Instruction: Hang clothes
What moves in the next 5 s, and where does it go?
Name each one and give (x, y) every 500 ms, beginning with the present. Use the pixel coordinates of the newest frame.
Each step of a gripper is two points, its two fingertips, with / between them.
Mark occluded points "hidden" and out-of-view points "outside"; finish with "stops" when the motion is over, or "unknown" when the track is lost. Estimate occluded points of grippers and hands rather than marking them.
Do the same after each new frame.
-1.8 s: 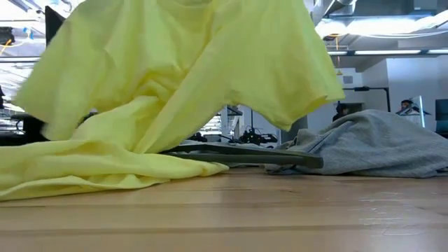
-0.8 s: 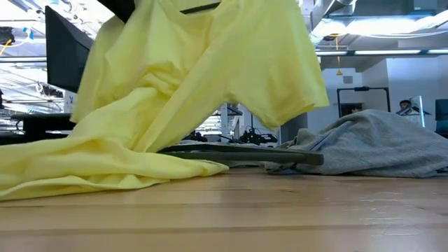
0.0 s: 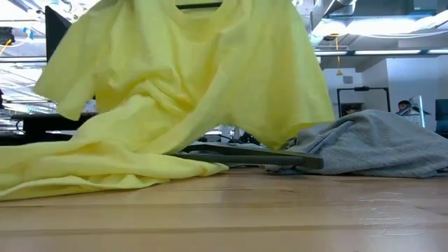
robot's left gripper: outside outside outside outside outside (174, 5)/outside outside outside (172, 5)/outside (171, 16)/(171, 16) (172, 14)/(172, 13)
robot's right gripper: outside outside outside outside outside outside outside outside outside outside (246, 6)/(245, 17)

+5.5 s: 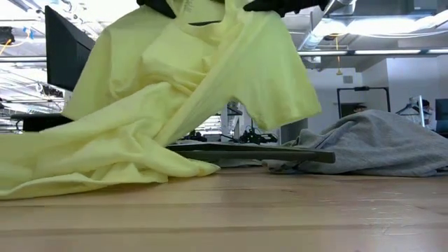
yellow t-shirt: (169, 98) (180, 97) (190, 95) (197, 88) (213, 84) (214, 87) (213, 87) (209, 86) stops
black hanger: (203, 7) (211, 16) (217, 20) (217, 10) (220, 22) (222, 31) (222, 31) (220, 29) stops
black hanger: (217, 153) (211, 158) (206, 162) (206, 162) (206, 162) (190, 165) stops
robot's left gripper: (175, 19)/(175, 18) (168, 12)/(172, 12) (165, 5)/(169, 6) (166, 12)/(169, 11) (163, 16)/(166, 15) (162, 18)/(165, 16) (162, 18)/(165, 16) (159, 21)/(162, 19) (158, 22)/(161, 20) stops
robot's right gripper: (246, 11)/(246, 13) (257, 13)/(257, 15) (255, 29)/(255, 30) (252, 17)/(252, 18) (250, 29)/(251, 31) (252, 37)/(252, 38) (253, 45)/(255, 48) (264, 53)/(270, 62) (253, 74)/(260, 84) (277, 73)/(286, 82) (281, 66)/(290, 76)

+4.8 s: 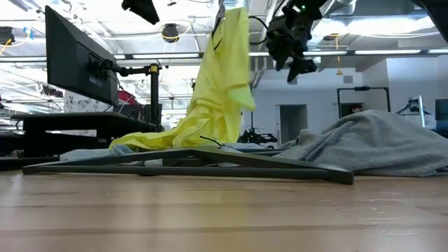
yellow t-shirt: (206, 88) (211, 88) (215, 87) (217, 85) (221, 85) (234, 84) (220, 85) (216, 86) (221, 87) stops
black hanger: (221, 27) (222, 27) (223, 28) (224, 28) (225, 29) (235, 30) (227, 30) stops
robot's left gripper: (156, 24)/(159, 22) (157, 24)/(159, 22) (157, 24)/(159, 22) (155, 25)/(158, 23) (154, 26)/(157, 24) (154, 26)/(157, 24) (153, 27)/(156, 24) (152, 52)/(154, 48) (150, 52)/(152, 47) (152, 64)/(152, 56) (153, 66)/(156, 56)
robot's right gripper: (279, 72)/(288, 81) (273, 20)/(278, 33) outside/(239, 7) (196, 79)/(204, 93) (215, 98)/(221, 107) (243, 88)/(248, 97) (245, 85)/(247, 96) (248, 58)/(251, 64) (256, 39)/(260, 49) (265, 24)/(266, 38) outside

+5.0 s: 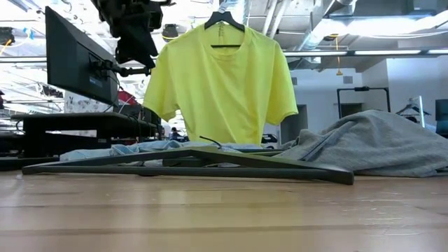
light blue shirt: (178, 153) (178, 153) (178, 153) (178, 153) (177, 145) (174, 141) (175, 150) (175, 150) (174, 148) (169, 137) (184, 112)
robot's left gripper: (153, 66)/(156, 56) (150, 82)/(155, 78) (162, 128)/(164, 128) (172, 150)/(174, 151) (168, 117)/(168, 117) (171, 49)/(171, 49) (162, 70)/(163, 70) (165, 137)/(169, 135) (157, 156)/(162, 158) (158, 120)/(158, 120) (172, 37)/(172, 37)
robot's right gripper: outside outside (313, 58)/(320, 58) (316, 76)/(325, 76) (299, 71)/(307, 73) (242, 42)/(250, 51) (238, 39)/(246, 48) (253, 52)/(261, 61) (257, 56)/(265, 64) (255, 56)/(263, 64) (232, 30)/(240, 41)

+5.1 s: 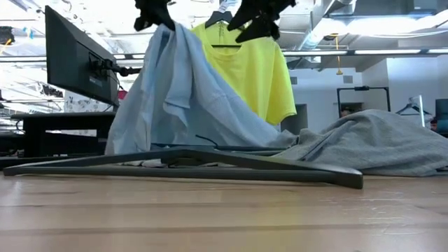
black hanger: (183, 167) (181, 166) (180, 166) (181, 168) (195, 178) (210, 193) stops
black hanger: (221, 153) (221, 150) (221, 149) (222, 144) (223, 119) (220, 118) (215, 135) (217, 144) (220, 151) (223, 157) (223, 157)
light blue shirt: (188, 106) (189, 102) (190, 96) (190, 92) (194, 81) (193, 83) (176, 93) (172, 93) stops
gray shirt: (367, 146) (367, 146) (367, 146) (367, 146) (367, 146) (367, 146) (367, 146) (366, 145) (363, 145) (361, 145) (358, 144)
robot's left gripper: (174, 31)/(174, 31) (178, 24)/(178, 24) (179, 10)/(179, 10) (175, 16)/(175, 16) outside outside (163, 14)/(163, 14) (163, 14)/(163, 14) (160, 16)/(160, 16) (161, 13)/(161, 13) (160, 12)/(160, 12)
robot's right gripper: (228, 29)/(235, 41) (180, 35)/(190, 52) (173, 61)/(187, 71) (194, 71)/(194, 71) outside (240, 8)/(240, 8) (249, 25)/(251, 28) (253, 89)/(253, 93) (252, 159)/(250, 155) (249, 157)/(249, 154) (248, 153)/(247, 148)

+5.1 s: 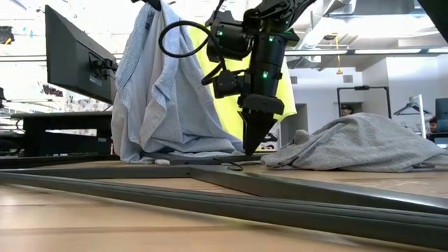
black hanger: (223, 157) (225, 156) (231, 153) (237, 86) (227, 21) (218, 21) (198, 11) (196, 20) (195, 20) stops
light blue shirt: (171, 91) (171, 91) (173, 92) (175, 93) (175, 94) (177, 91) (179, 84) (184, 84) (182, 85) (178, 86) (175, 87)
robot's left gripper: (160, 12)/(160, 12) (160, 12)/(160, 12) (160, 12)/(160, 12) (159, 16)/(159, 16) (163, 15)/(163, 15) (170, 5)/(170, 5) outside outside outside outside (164, 11)/(164, 9)
robot's right gripper: (247, 152)/(245, 147) (265, 170)/(261, 164) (266, 157)/(265, 156) (294, 46)/(292, 53) outside outside outside (195, 0)/(195, 7) (194, 3)/(194, 9) outside/(194, 6) outside/(193, 1)

